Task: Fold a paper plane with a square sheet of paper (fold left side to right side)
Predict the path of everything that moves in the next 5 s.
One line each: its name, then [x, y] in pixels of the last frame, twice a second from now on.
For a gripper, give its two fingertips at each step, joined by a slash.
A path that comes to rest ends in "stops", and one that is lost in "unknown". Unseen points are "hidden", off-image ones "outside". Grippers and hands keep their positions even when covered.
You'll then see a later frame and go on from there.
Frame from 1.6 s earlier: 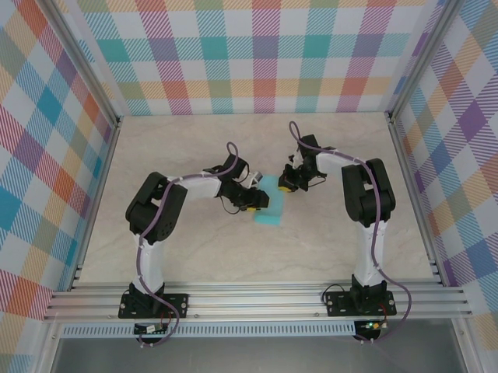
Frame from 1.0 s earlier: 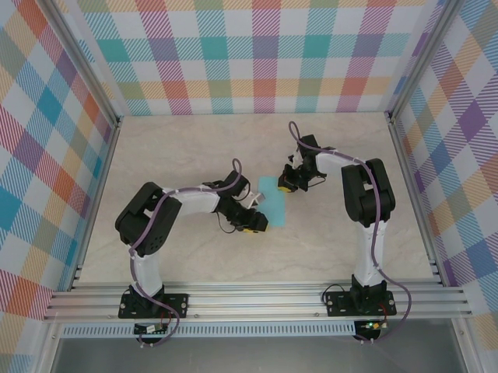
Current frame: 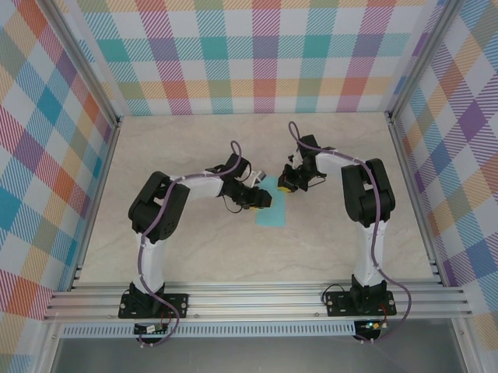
robot's left gripper: [264, 208]/[272, 207] [257, 231]/[266, 232] [255, 208]/[266, 211] [253, 206]/[265, 209] [257, 205]/[269, 212] [272, 213]/[286, 224] [270, 213]/[283, 224] [276, 217]/[280, 221] [277, 217]/[277, 217] [270, 210]/[270, 210] [262, 203]/[262, 203]
robot's right gripper: [278, 189]/[278, 189] [278, 189]/[278, 189] [280, 180]/[289, 184] [280, 202]/[287, 207] [276, 200]/[282, 205] [274, 190]/[279, 194] [274, 190]/[279, 195] [275, 192]/[280, 196] [275, 192]/[281, 196] [289, 175]/[298, 182] [284, 205]/[285, 207]

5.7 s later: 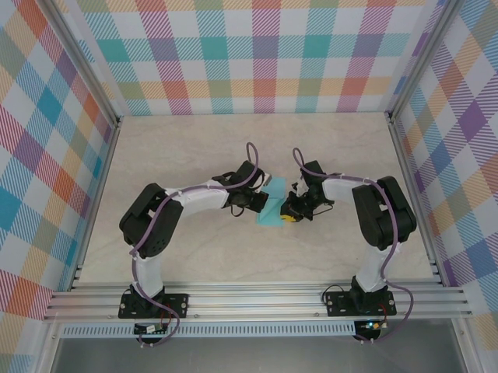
robot's left gripper: [262, 202]/[262, 202] [260, 202]/[260, 202] [259, 203]/[259, 203] [259, 203]/[259, 203] [259, 203]/[259, 203] [259, 203]/[259, 203] [259, 203]/[259, 203] [259, 203]/[259, 203] [258, 193]/[262, 195] [266, 211]/[269, 212] [264, 220]/[267, 221]
robot's right gripper: [280, 217]/[282, 218] [280, 218]/[282, 218] [280, 218]/[282, 218] [280, 217]/[282, 218] [278, 204]/[279, 205] [268, 199]/[269, 199] [270, 205]/[271, 205] stops

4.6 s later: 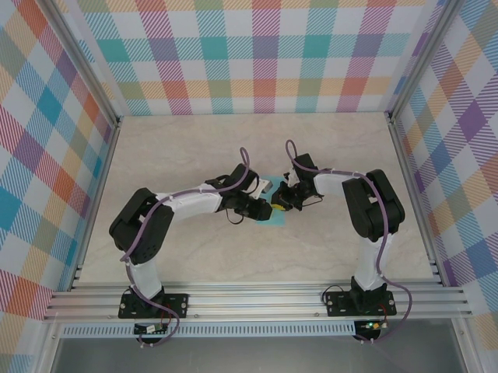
robot's left gripper: [266, 214]/[270, 215] [263, 221]/[266, 222] [260, 225]/[262, 225] [256, 223]/[260, 224] [258, 220]/[264, 221] [258, 220]/[260, 221] [257, 221]/[259, 221] [257, 221]/[258, 221] [257, 221]/[258, 221] [257, 221]/[258, 221] [262, 215]/[264, 216]
robot's right gripper: [271, 206]/[272, 207] [271, 206]/[272, 207] [271, 206]/[272, 207] [271, 206]/[272, 207] [271, 206]/[272, 207] [273, 207]/[273, 207] [265, 214]/[265, 214] [266, 215]/[266, 215] [271, 212]/[271, 212] [280, 206]/[280, 206] [280, 206]/[280, 206]

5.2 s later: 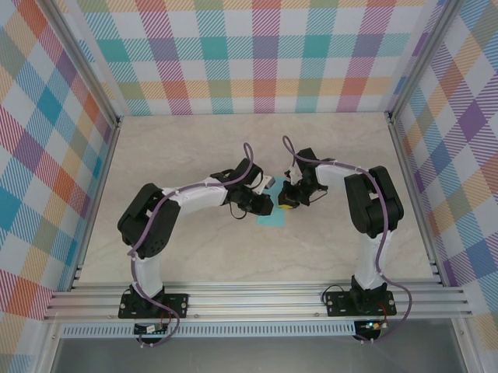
light blue paper: [272, 200] [272, 200] [272, 200] [272, 200] [272, 200] [272, 200] [271, 200] [269, 183] [265, 157] [260, 138] [246, 151]
robot's left gripper: [269, 211]/[271, 211] [268, 218]/[269, 218] [258, 226]/[259, 226] [247, 219]/[251, 220] [257, 206]/[265, 206] [260, 205]/[261, 205] [255, 202]/[261, 202] [230, 176]/[252, 176] [243, 157]/[255, 156] [254, 148]/[256, 148] [249, 153]/[249, 153]
robot's right gripper: [280, 206]/[280, 206] [280, 206]/[280, 206] [280, 206]/[280, 206] [276, 198]/[280, 200] [283, 186]/[292, 190] [276, 198]/[284, 203] [273, 200]/[274, 201] [278, 169]/[278, 169] [273, 141]/[273, 141] [269, 142]/[269, 142] [273, 144]/[276, 143]

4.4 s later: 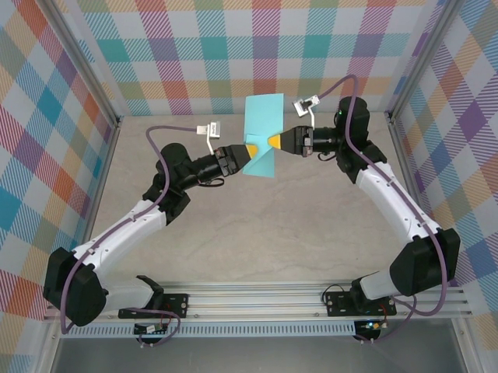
light blue paper: [262, 135] [249, 148] [236, 161] [238, 181] [243, 199] [249, 200] stops
robot's left gripper: [253, 149]/[256, 148] [252, 150]/[252, 150] [232, 175]/[232, 175] [238, 191]/[238, 191] [249, 207]/[251, 209] [253, 197]/[270, 202] [222, 198]/[239, 192] [234, 202]/[247, 196] [238, 203]/[244, 200] [240, 202]/[242, 201] [243, 201]/[243, 201]
robot's right gripper: [269, 142]/[269, 142] [271, 143]/[272, 142] [296, 149]/[319, 151] [325, 167]/[354, 174] [334, 176]/[363, 183] [313, 181]/[337, 186] [267, 187]/[281, 191] [255, 185]/[269, 189] [263, 194]/[277, 196] [249, 227]/[262, 214] [243, 238]/[253, 219]

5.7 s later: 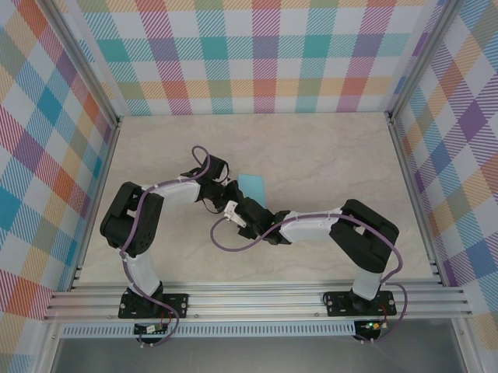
robot's left gripper: [243, 201]/[243, 201] [230, 206]/[237, 203] [224, 196]/[231, 192] [248, 188]/[253, 186] stops
robot's right gripper: [242, 221]/[244, 217] [244, 221]/[244, 221] [246, 221]/[246, 221] [245, 220]/[245, 220] [245, 215]/[245, 215] [252, 210]/[252, 210] [256, 208]/[256, 208] stops

